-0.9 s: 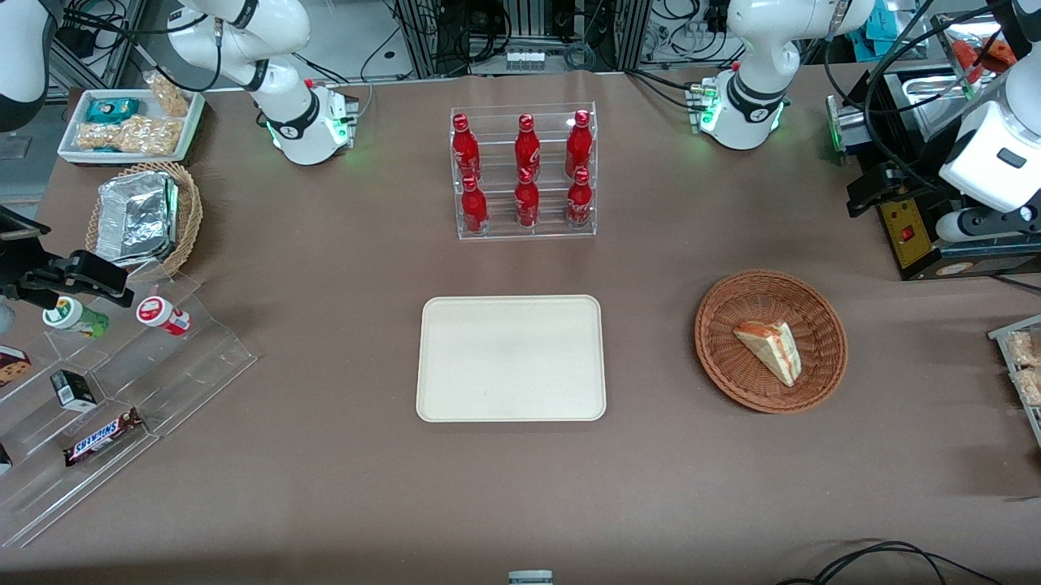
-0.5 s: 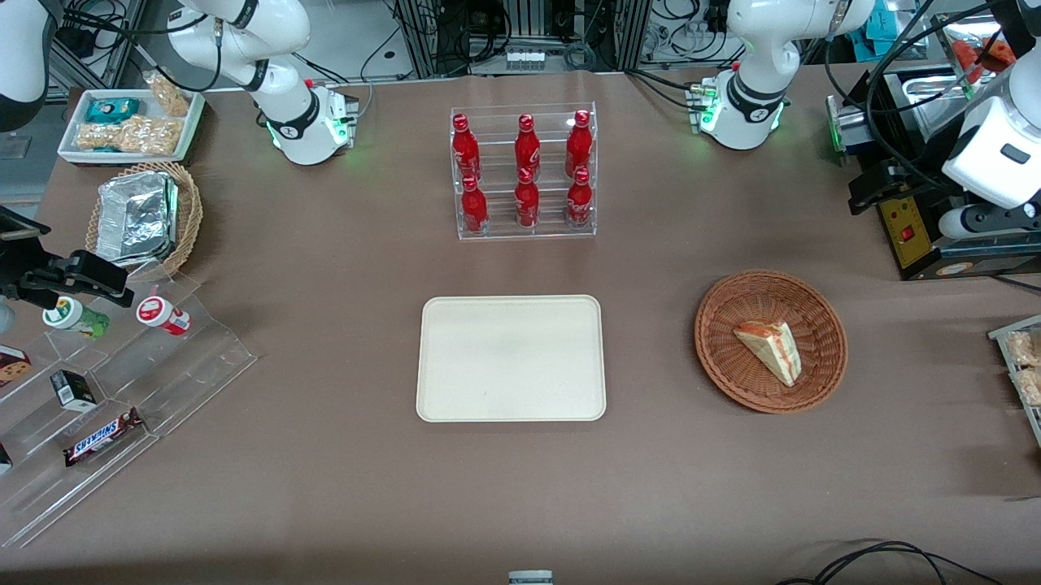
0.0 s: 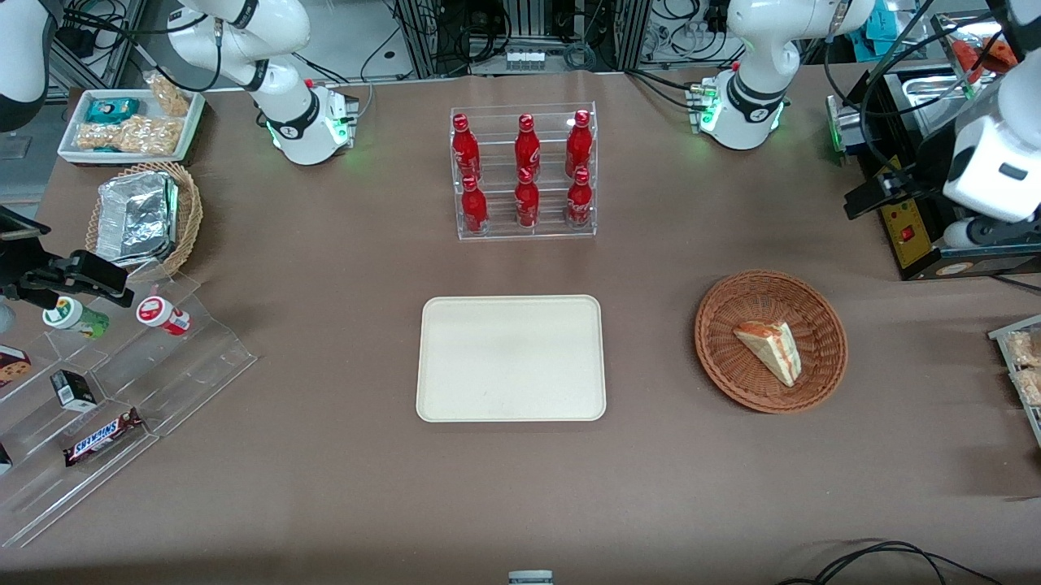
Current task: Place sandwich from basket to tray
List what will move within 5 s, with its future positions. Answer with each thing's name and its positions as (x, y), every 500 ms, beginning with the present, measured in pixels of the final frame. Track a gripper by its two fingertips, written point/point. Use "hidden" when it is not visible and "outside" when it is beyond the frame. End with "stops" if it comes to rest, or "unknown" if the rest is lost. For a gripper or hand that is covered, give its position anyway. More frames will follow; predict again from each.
triangular sandwich: (773, 349) (773, 349) (773, 349) (773, 349) (773, 349) (773, 349) (780, 343) (729, 345) (633, 355) (571, 357) (533, 355)
gripper: (850, 213)/(913, 193) (804, 278)/(859, 259) (778, 347)/(820, 321) (768, 351)/(805, 325) (762, 359)/(797, 333) (753, 353)/(787, 329) (764, 343)/(779, 332) (758, 323)/(767, 320) (615, 325)/(623, 325) (564, 345)/(577, 346) (526, 334)/(539, 335)

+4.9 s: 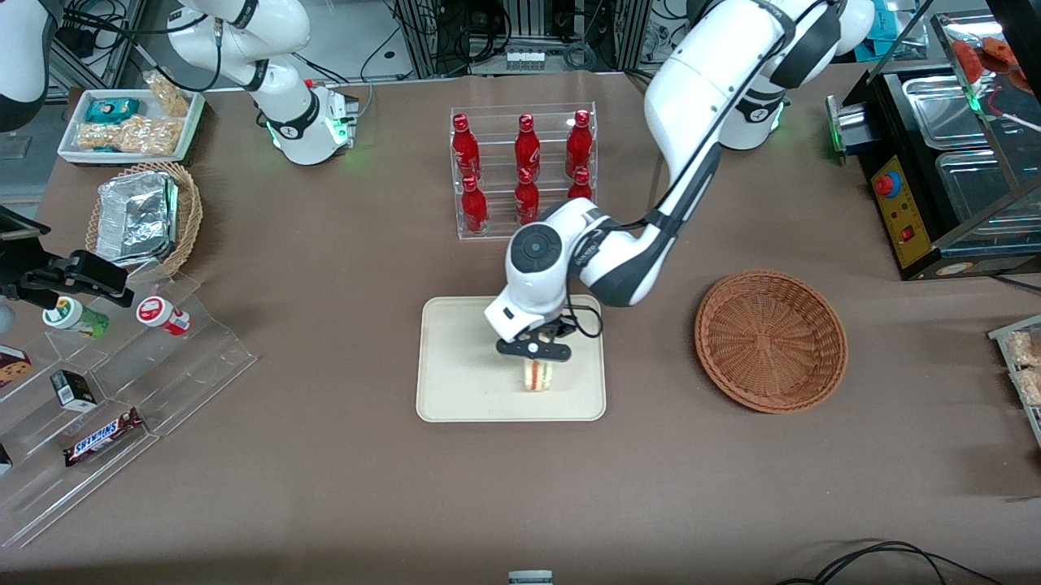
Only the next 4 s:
gripper: (533, 336)/(546, 337) (516, 336)/(539, 336) (500, 346)/(546, 343) (604, 350)/(661, 338) (803, 291)/(872, 283) (871, 232)/(939, 221) (867, 211)/(936, 200) stops

